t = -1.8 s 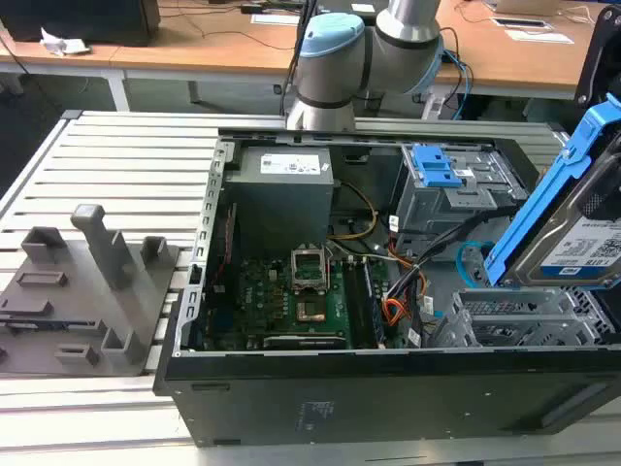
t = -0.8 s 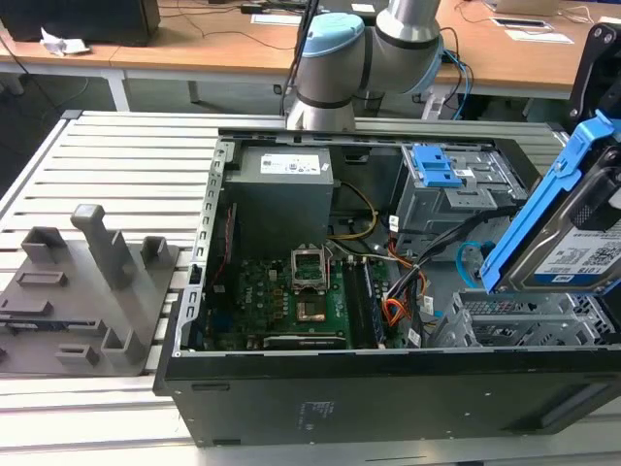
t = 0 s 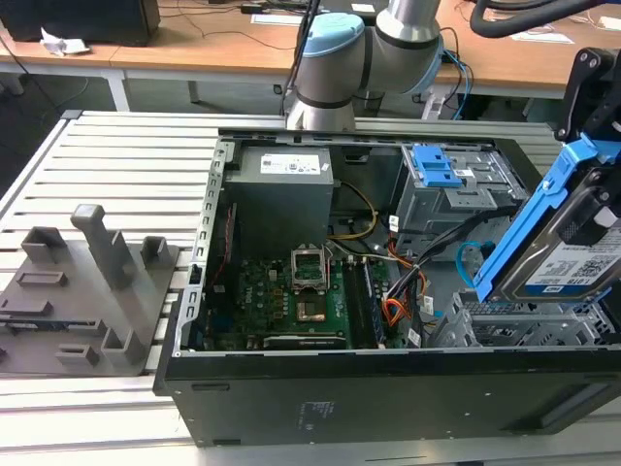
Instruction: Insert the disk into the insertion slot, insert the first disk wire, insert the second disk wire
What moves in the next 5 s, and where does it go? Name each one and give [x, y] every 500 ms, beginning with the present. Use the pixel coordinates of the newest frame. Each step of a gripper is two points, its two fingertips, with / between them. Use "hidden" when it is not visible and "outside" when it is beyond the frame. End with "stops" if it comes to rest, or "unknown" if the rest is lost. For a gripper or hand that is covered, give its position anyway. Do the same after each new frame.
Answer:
hard disk in blue caddy: [573, 230] [563, 243] [560, 241] [555, 245] [548, 252] [539, 265] [535, 268] [531, 274] [517, 296] [503, 318] [500, 322]
gripper: [553, 213]/[572, 239] [545, 225]/[563, 251] [542, 223]/[559, 248] [538, 226]/[553, 251] [531, 235]/[545, 259] [523, 246]/[537, 270] [520, 250]/[534, 274] [520, 250]/[534, 274] [518, 244]/[538, 279] [518, 244]/[538, 279] [523, 256]/[530, 268]

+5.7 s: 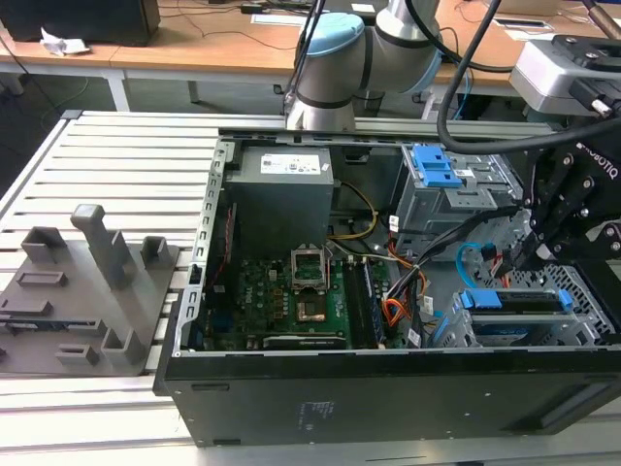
gripper: [527, 262]/[528, 262] [534, 271]/[535, 271] [536, 277]/[536, 278] [536, 277]/[537, 278] [536, 277]/[537, 278] [535, 275]/[538, 280] [532, 269]/[542, 287] [537, 262]/[548, 279] [546, 249]/[557, 267] [545, 245]/[556, 262] [533, 227]/[543, 243]

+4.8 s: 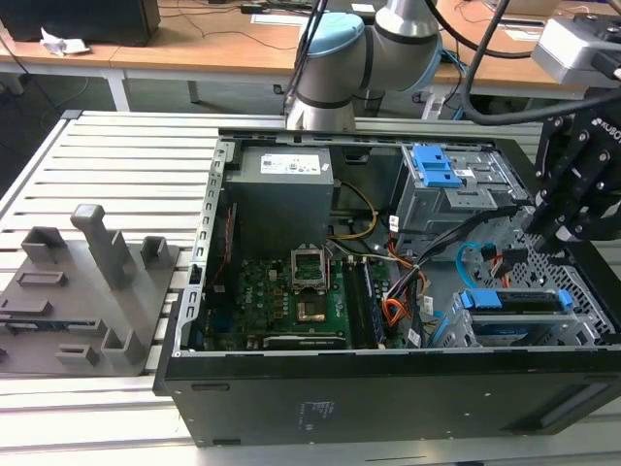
gripper: [536, 230]/[546, 247] [532, 228]/[541, 244] [526, 232]/[533, 248] [514, 233]/[521, 248] [512, 237]/[518, 252] [511, 244]/[518, 259] [511, 246]/[517, 260] [513, 251]/[515, 255] [512, 251]/[514, 256] [514, 254]/[516, 259] [518, 261]/[520, 265]

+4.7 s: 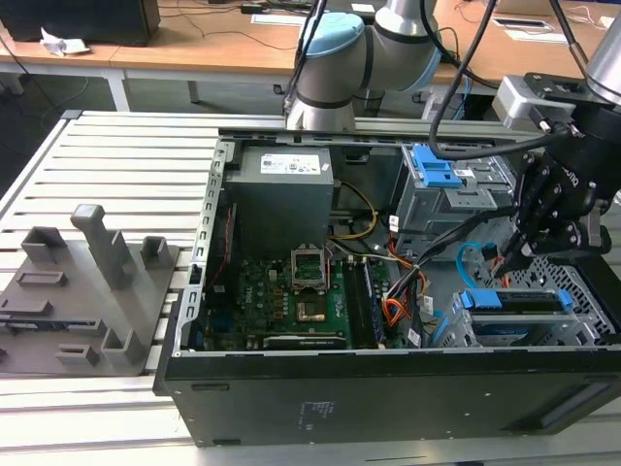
black power connector with orange wires: [513, 262] [515, 266] [516, 270] [517, 274] [516, 276] [513, 281] [515, 281] [518, 282] [524, 284] [529, 287] [533, 290]
gripper: [515, 255]/[517, 260] [519, 264]/[522, 269] [520, 265]/[522, 270] [520, 266]/[522, 271] [519, 268]/[521, 273] [517, 273]/[519, 278] [518, 274]/[520, 279] [523, 269]/[525, 274] [528, 278]/[530, 283] [534, 278]/[536, 283] [534, 281]/[537, 286]

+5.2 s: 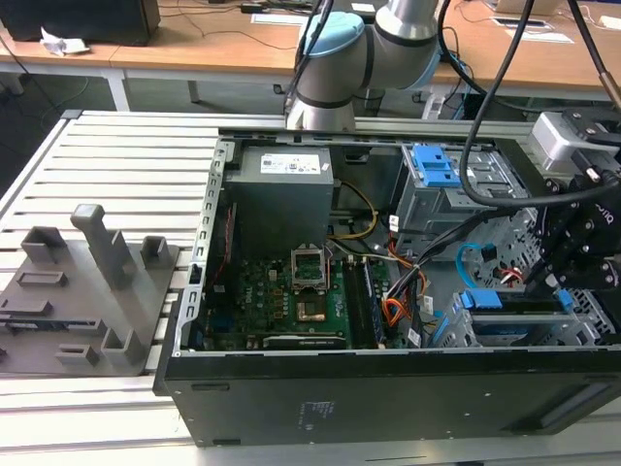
gripper: [537, 281]/[540, 286] [537, 285]/[539, 290] [535, 288]/[538, 293] [534, 286]/[538, 296] [547, 269]/[553, 280] [565, 252]/[565, 253] [541, 252]/[541, 253] [536, 253]/[536, 253] [536, 253]/[536, 253] [536, 253]/[536, 253] [530, 242]/[541, 264]

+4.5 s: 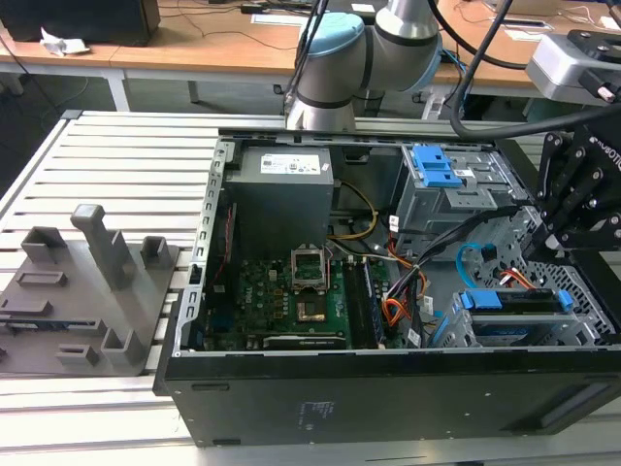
gripper: [536, 253]/[536, 253] [530, 242]/[541, 264] [527, 236]/[537, 258] [522, 235]/[532, 256] [519, 231]/[529, 252] [516, 226]/[526, 247] [514, 224]/[524, 244] stops

